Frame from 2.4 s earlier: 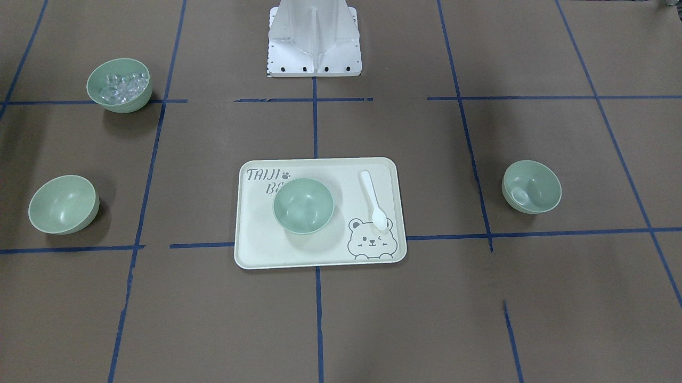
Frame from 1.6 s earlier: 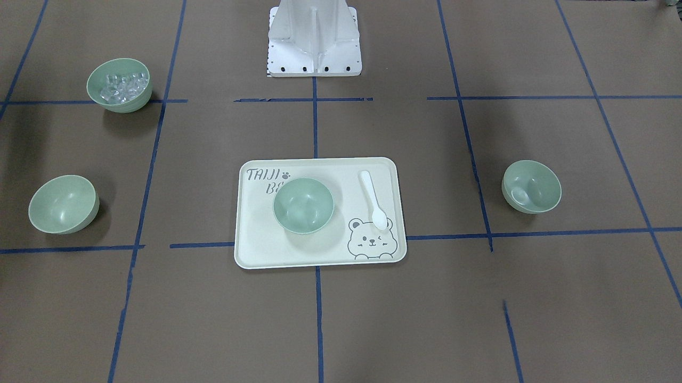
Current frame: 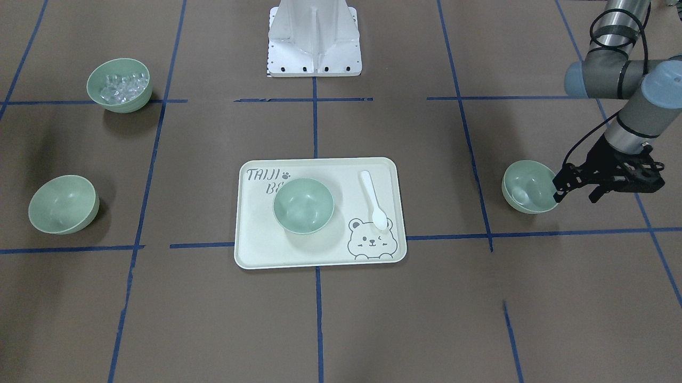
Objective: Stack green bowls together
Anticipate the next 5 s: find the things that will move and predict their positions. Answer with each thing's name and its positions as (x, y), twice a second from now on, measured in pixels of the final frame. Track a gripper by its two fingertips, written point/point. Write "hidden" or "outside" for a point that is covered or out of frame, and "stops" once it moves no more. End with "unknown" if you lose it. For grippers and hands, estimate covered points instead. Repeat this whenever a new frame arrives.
empty green bowl: (532, 187) (528, 194) (499, 195) (445, 195) (365, 195) (300, 196) (303, 200) (306, 204) stops
robot's left gripper: (584, 201)/(551, 201) (557, 200)/(551, 200) (539, 193)/(538, 193) (456, 202)/(455, 202) (347, 198)/(346, 198) (329, 194)/(328, 194) (335, 200)/(333, 200) (337, 203)/(336, 203) (336, 202)/(335, 202) (338, 202)/(335, 202) (383, 206)/(355, 205)

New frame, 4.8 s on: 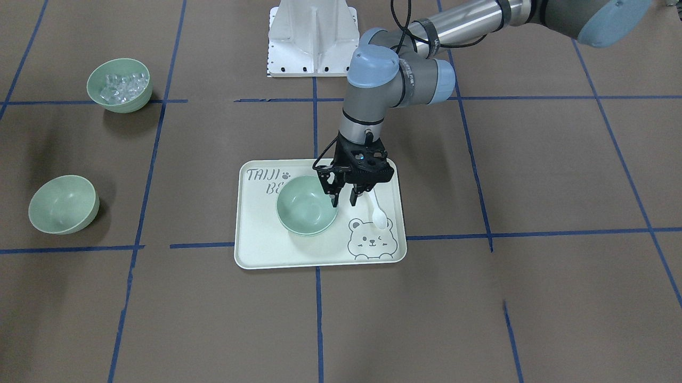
empty green bowl: (64, 204) (64, 204) (64, 204) (64, 204) (64, 204) (78, 203) (103, 200) (214, 181) (262, 183) (284, 189) (305, 196)
robot's left gripper: (353, 204)/(338, 204) (482, 216)/(439, 207) outside/(660, 190) outside outside outside outside stops
robot's right gripper: outside (18, 198)/outside (31, 201)/outside (36, 214)/outside (47, 218)/(14, 226) (49, 212)/(41, 215) (70, 209)/(69, 210) (177, 188)/(175, 188) (265, 188)/(263, 189) (277, 198)/(276, 198) (280, 198)/(279, 198)

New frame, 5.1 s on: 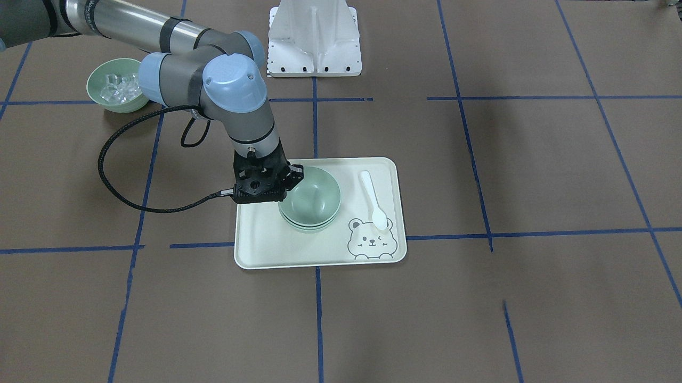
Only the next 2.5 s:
robot's right gripper: (280, 198)/(279, 199) (284, 200)/(271, 201) (274, 208)/(232, 211) (125, 240)/(73, 253) outside outside

